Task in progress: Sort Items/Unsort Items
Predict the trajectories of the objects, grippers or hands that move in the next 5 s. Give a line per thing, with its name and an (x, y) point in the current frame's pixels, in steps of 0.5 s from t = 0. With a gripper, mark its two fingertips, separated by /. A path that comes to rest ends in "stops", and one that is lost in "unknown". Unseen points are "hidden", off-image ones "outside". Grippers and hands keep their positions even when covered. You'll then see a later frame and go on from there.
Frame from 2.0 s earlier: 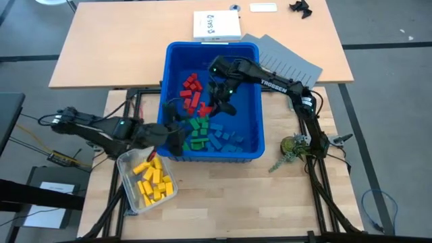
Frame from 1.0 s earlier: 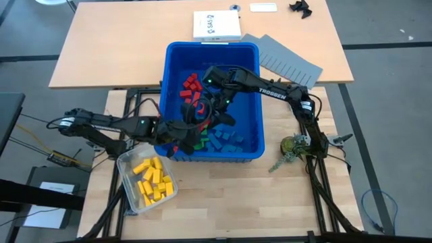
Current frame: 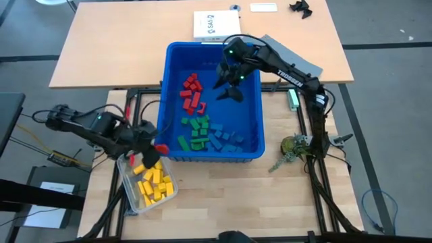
red arch block: (160, 148) (157, 161) stops
robot's left gripper: (156, 151)/(159, 155) (144, 162)/(149, 168) (144, 162)/(149, 168) (164, 118)/(169, 125) (193, 94)/(199, 100) (200, 92)/(206, 98) (199, 102)/(204, 107) (198, 111)/(204, 116) (200, 113)/(201, 114) (201, 97)/(202, 98) (198, 99)/(204, 105)
robot's right gripper: (216, 100)/(213, 90) (205, 102)/(203, 93) (202, 106)/(198, 96) (212, 94)/(209, 83) (241, 78)/(241, 66) (260, 75)/(264, 65) (255, 81)/(260, 73) (246, 93)/(250, 87) (244, 94)/(248, 88) (244, 94)/(248, 88) (243, 100)/(246, 94)

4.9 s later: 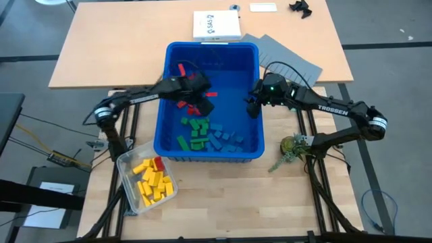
red arch block: (197, 110) (198, 110) (199, 110) (200, 111) hidden (166, 131) (148, 157) hidden hidden (142, 180) (142, 180)
robot's left gripper: (199, 97)/(204, 102) (201, 107)/(206, 113) (205, 109)/(209, 115) (208, 107)/(211, 111) (199, 101)/(202, 106) (169, 126)/(172, 131) (157, 151)/(160, 156) (154, 151)/(157, 156) (142, 160)/(147, 166) (148, 148)/(156, 156) (170, 100)/(179, 109)

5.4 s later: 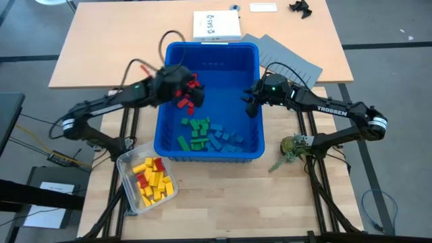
long red block: (194, 99) (194, 99) (194, 99) (194, 99) (194, 99) (194, 96) (195, 90) (196, 84) (167, 99) (155, 152) (159, 179)
robot's left gripper: (195, 76)/(204, 84) (206, 63)/(215, 70) (202, 77)/(211, 84) (195, 85)/(202, 91) (192, 94)/(199, 100) (194, 99)/(201, 105) (198, 95)/(201, 99) (198, 83)/(202, 87) (166, 99)/(170, 103) (153, 151)/(156, 156) (152, 159)/(155, 167)

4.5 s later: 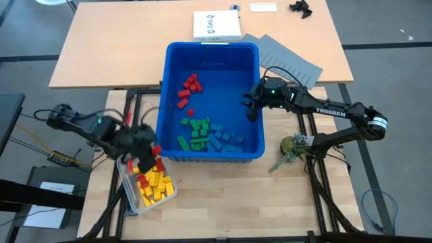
long red block: (155, 152) (159, 179) stops
robot's left gripper: (153, 151)/(156, 156) (152, 159)/(155, 167) (153, 151)/(158, 161) (170, 106)/(177, 119) (188, 74)/(195, 86) (190, 83)/(195, 92) (185, 91)/(189, 99) (184, 90)/(188, 97) (191, 99)/(194, 106) (184, 95)/(185, 104) (185, 96)/(184, 104)

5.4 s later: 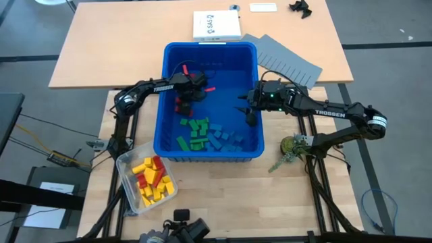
red rectangular block: (181, 101) hidden (186, 84) (169, 113) (160, 136) hidden (140, 173) stops
robot's left gripper: (185, 98)/(185, 103) (198, 84)/(199, 89) (194, 81)/(196, 88) (173, 110)/(175, 117) (160, 139)/(163, 145) (147, 159)/(150, 165) (147, 153)/(154, 164) (164, 109)/(174, 119) (185, 84)/(194, 95) (201, 76)/(209, 85) (195, 75)/(205, 84)

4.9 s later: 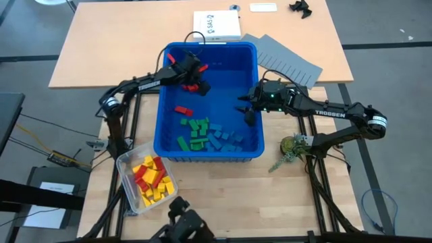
red cylinder block: (196, 86) (198, 86) (200, 88) (202, 88) (204, 86) (198, 87) (174, 109) (158, 143) (157, 168) (169, 188) (169, 188)
robot's left gripper: (197, 75)/(206, 84) (193, 79)/(201, 87) (193, 86)/(201, 94) (199, 92)/(203, 97) (201, 88)/(204, 92) (195, 86)/(198, 91) (169, 109)/(172, 114) (155, 149)/(157, 154) (150, 166)/(153, 172) (157, 148)/(162, 157) (174, 111)/(182, 122)
robot's right gripper: (234, 108)/(237, 99) (231, 110)/(234, 101) (227, 114)/(230, 105) (227, 115)/(229, 106) (227, 116)/(229, 107) (227, 116)/(230, 107) (227, 116)/(230, 107) (226, 115)/(229, 105) (226, 113)/(229, 104) stops

